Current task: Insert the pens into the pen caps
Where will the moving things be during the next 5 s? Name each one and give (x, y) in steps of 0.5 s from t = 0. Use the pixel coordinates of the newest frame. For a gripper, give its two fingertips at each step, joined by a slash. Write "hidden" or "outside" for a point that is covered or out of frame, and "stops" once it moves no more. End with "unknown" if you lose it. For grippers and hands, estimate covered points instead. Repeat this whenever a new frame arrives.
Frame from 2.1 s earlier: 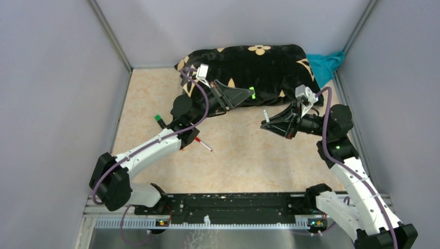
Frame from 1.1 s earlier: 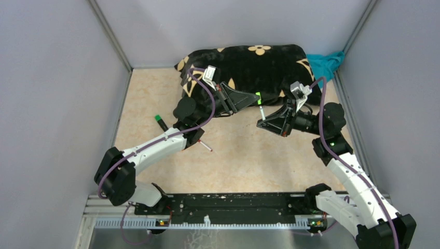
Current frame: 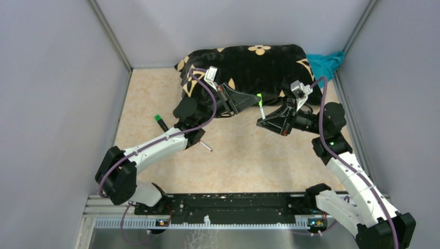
light green pen cap: (260, 100) (260, 99) (260, 97) (259, 97) (257, 98) (259, 97) (258, 102) (258, 104) (256, 103) (255, 108) (254, 116)
white pen with green tip: (263, 113) (263, 112) (262, 109) (261, 108) (260, 109) (261, 108) (261, 113) (261, 115) (259, 113) (259, 118) (259, 124)
robot's left gripper: (260, 98)/(260, 98) (260, 97)/(260, 97) (261, 97)/(261, 97) (261, 96)/(261, 96) (259, 98)/(259, 98) (252, 104)/(257, 110) (255, 95)/(259, 104) (262, 99)/(262, 100) (261, 100)/(261, 100) (251, 98)/(255, 101) (218, 94)/(229, 96)
robot's right gripper: (257, 121)/(257, 121) (257, 120)/(257, 119) (256, 117)/(256, 117) (254, 116)/(255, 115) (254, 118)/(254, 117) (256, 116)/(256, 115) (255, 121)/(256, 121) (255, 122)/(255, 122) (255, 120)/(255, 119) (255, 122)/(255, 122) (259, 131)/(259, 131)

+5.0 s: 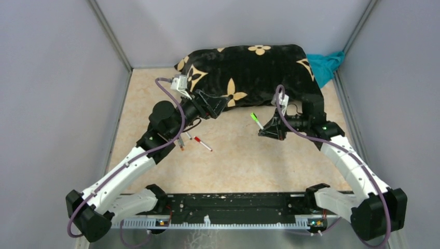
light green pen cap: (254, 117) (231, 130) (208, 128) (208, 131) (205, 140) stops
white pen with green tip: (259, 125) (237, 135) (214, 133) (214, 135) (214, 142) stops
robot's left gripper: (216, 95)/(228, 97) (197, 98)/(212, 100) (186, 102)/(202, 104) (184, 104)/(201, 105) (186, 104)/(204, 106) (187, 80)/(207, 81) (165, 51)/(183, 49) (155, 49)/(176, 49) (156, 53)/(177, 54) (158, 56)/(179, 56) (159, 57)/(180, 57)
robot's right gripper: (258, 132)/(258, 132) (242, 143)/(242, 142) (217, 141)/(218, 140) (218, 142)/(219, 140) (218, 138)/(223, 127) (263, 90)/(277, 77) (313, 25)/(347, 16) (316, 21)/(349, 16) (310, 27)/(341, 22) (310, 26)/(341, 21) (307, 29)/(338, 23)

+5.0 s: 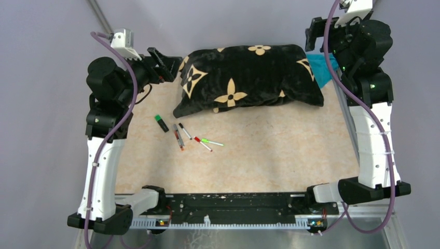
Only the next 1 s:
robot's left gripper: (159, 57)/(180, 57) (162, 64)/(181, 64) (161, 66)/(181, 66)
robot's right gripper: (307, 29)/(338, 23) (305, 36)/(335, 31) (308, 40)/(338, 36)

